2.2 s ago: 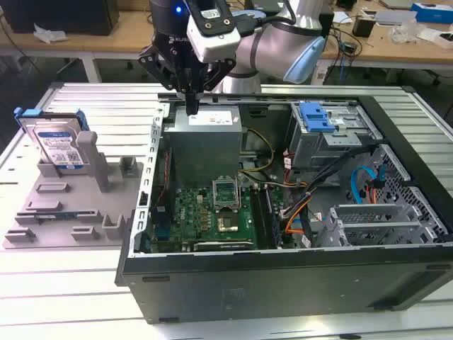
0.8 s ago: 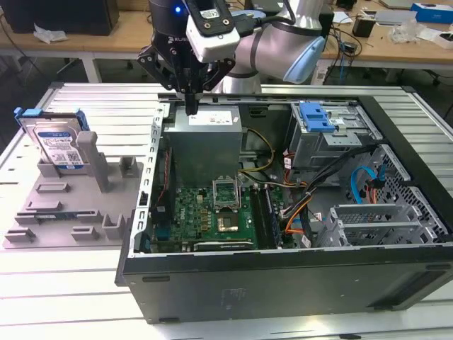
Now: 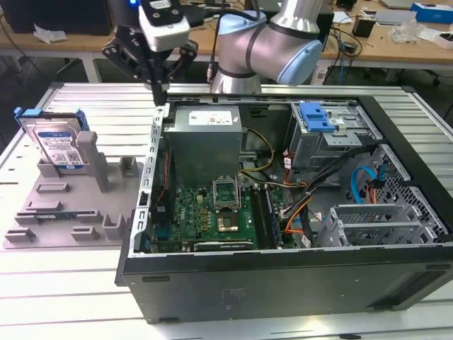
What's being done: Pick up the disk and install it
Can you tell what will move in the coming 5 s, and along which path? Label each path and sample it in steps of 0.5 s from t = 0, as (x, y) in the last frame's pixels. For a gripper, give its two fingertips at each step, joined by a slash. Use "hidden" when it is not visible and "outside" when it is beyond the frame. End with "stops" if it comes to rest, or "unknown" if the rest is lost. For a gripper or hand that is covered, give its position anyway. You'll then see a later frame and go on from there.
gripper: (171, 102)/(171, 102) (153, 98)/(153, 98) (136, 94)/(135, 94) (118, 92)/(117, 92) (104, 89)/(103, 89) (85, 87)/(85, 87) (66, 85)/(66, 85) stops

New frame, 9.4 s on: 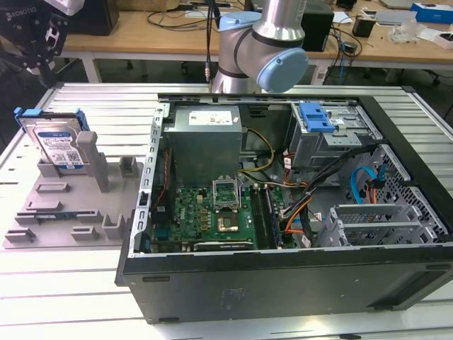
gripper: (55, 85)/(55, 86) (60, 83)/(49, 89) (62, 80)/(45, 91) (61, 80)/(46, 91) (60, 80)/(48, 92) (63, 81)/(53, 93) (61, 82)/(52, 94) (57, 82)/(48, 94) (56, 82)/(47, 94) (51, 83)/(42, 95) (45, 84)/(37, 96)

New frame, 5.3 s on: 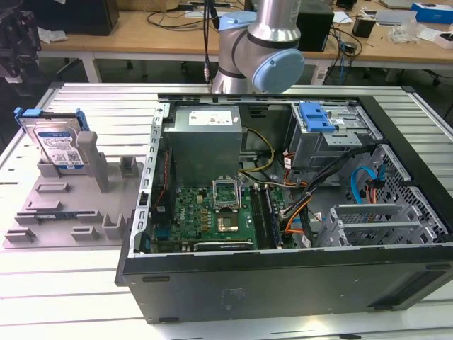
gripper: (42, 84)/(33, 95) (39, 84)/(30, 96) (39, 86)/(31, 98) (40, 90)/(32, 102) (40, 94)/(33, 106) (41, 97)/(33, 109) (42, 100)/(35, 112) (43, 103)/(36, 115) (43, 102)/(36, 114) (44, 103)/(37, 115) (45, 107)/(38, 119)

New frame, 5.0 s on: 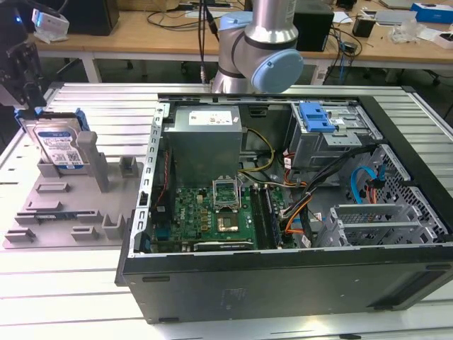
gripper: (45, 107)/(38, 119) (46, 110)/(39, 122) (46, 112)/(39, 124) (46, 112)/(39, 124) (46, 113)/(39, 125) (46, 114)/(39, 126) (47, 115)/(40, 127) (47, 116)/(40, 128) (48, 118)/(41, 130) stops

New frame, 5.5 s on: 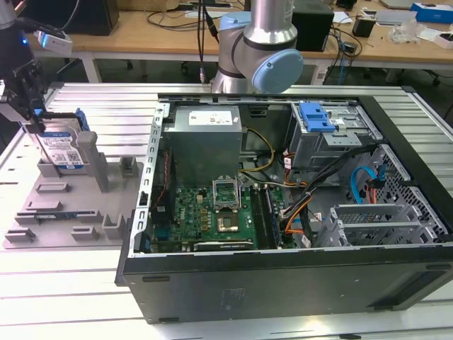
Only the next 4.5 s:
hard disk in blue caddy: (57, 142) (57, 141) (57, 141) (57, 141) (57, 140) (57, 140) (55, 135) (53, 130) (50, 121) (47, 113)
gripper: (49, 122)/(43, 134) (49, 124)/(44, 133) (49, 124)/(44, 133) (49, 125)/(44, 133) (49, 125)/(44, 133) (49, 124)/(44, 133) (47, 119)/(42, 128) (44, 114)/(39, 122) (38, 103)/(33, 111) (34, 93)/(28, 101)

